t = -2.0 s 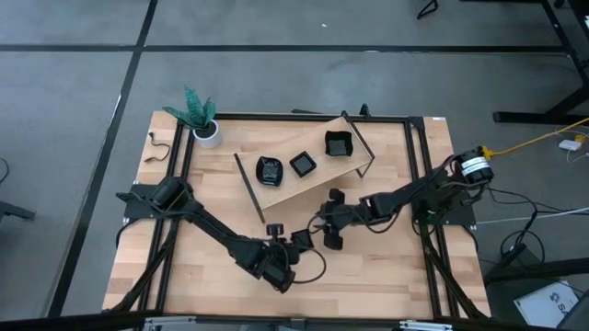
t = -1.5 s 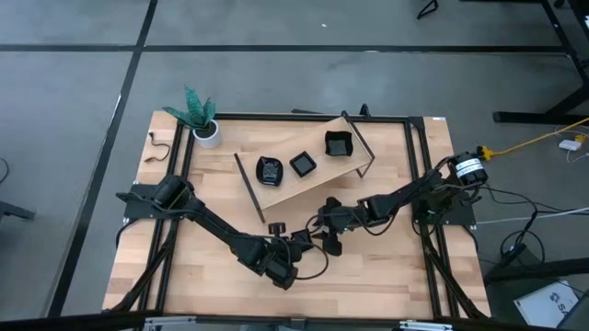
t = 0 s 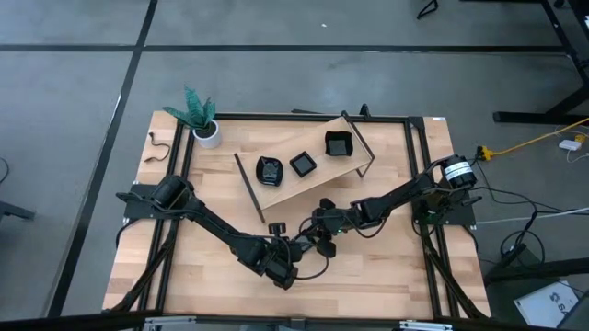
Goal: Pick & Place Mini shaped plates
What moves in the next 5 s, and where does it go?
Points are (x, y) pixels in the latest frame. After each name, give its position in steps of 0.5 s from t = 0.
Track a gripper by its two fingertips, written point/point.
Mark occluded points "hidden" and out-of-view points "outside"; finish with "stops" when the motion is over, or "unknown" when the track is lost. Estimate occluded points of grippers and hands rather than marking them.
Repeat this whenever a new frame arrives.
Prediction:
robot's left gripper: (294, 246)/(295, 252) (295, 246)/(295, 253) (299, 250)/(298, 253) (299, 248)/(298, 250) (301, 251)/(301, 251) (303, 249)/(303, 249) (303, 249)/(303, 249) (304, 249)/(304, 249) stops

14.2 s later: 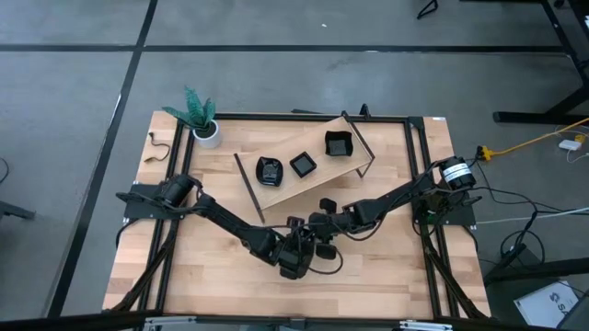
robot's left gripper: (307, 243)/(307, 243) (303, 241)/(303, 241) (297, 240)/(297, 240) (287, 241)/(287, 241) (289, 244)/(291, 250) (294, 242)/(297, 251) (293, 239)/(296, 248) (294, 238)/(297, 246) (296, 239)/(297, 242) (297, 238)/(297, 238) (296, 236)/(296, 236)

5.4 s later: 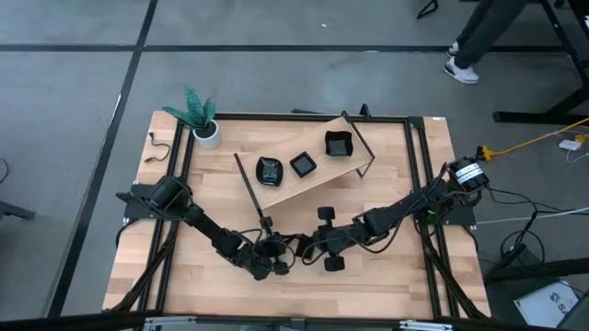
small black square plate: (306, 246) (306, 244) (307, 242) (308, 239) (308, 240) (306, 237) (304, 206) (302, 174) (301, 163) stops
robot's left gripper: (296, 236)/(296, 236) (296, 236)/(296, 236) (298, 237)/(298, 237) (300, 240)/(300, 240) (300, 241)/(301, 245) (291, 235)/(293, 242) (286, 239)/(287, 246) stops
robot's right gripper: (310, 243)/(309, 240) (310, 248)/(309, 237) (309, 241)/(309, 232) (309, 235)/(309, 233) (309, 236)/(309, 235) (308, 235)/(308, 233) (306, 207)/(306, 206) (310, 159)/(311, 157) (306, 154)/(307, 152) stops

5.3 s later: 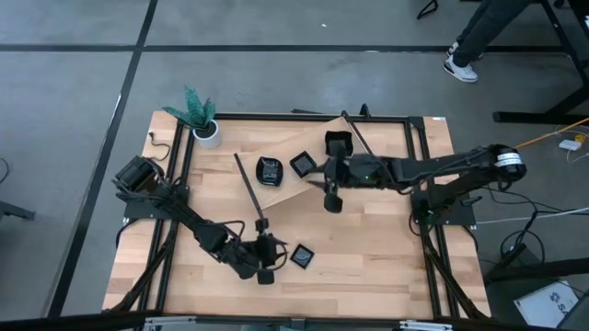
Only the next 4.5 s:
robot's left gripper: (288, 245)/(289, 252) (290, 259)/(289, 266) (280, 280)/(278, 287) (260, 271)/(257, 278) (233, 250)/(229, 256) (230, 225)/(227, 231) (228, 201)/(226, 208) (233, 193)/(231, 200) (234, 181)/(233, 188) (234, 180)/(234, 187)
robot's right gripper: (307, 179)/(308, 169) (314, 224)/(313, 214) (312, 240)/(313, 232) (310, 246)/(311, 238) (309, 245)/(310, 236) (308, 246)/(309, 238) stops

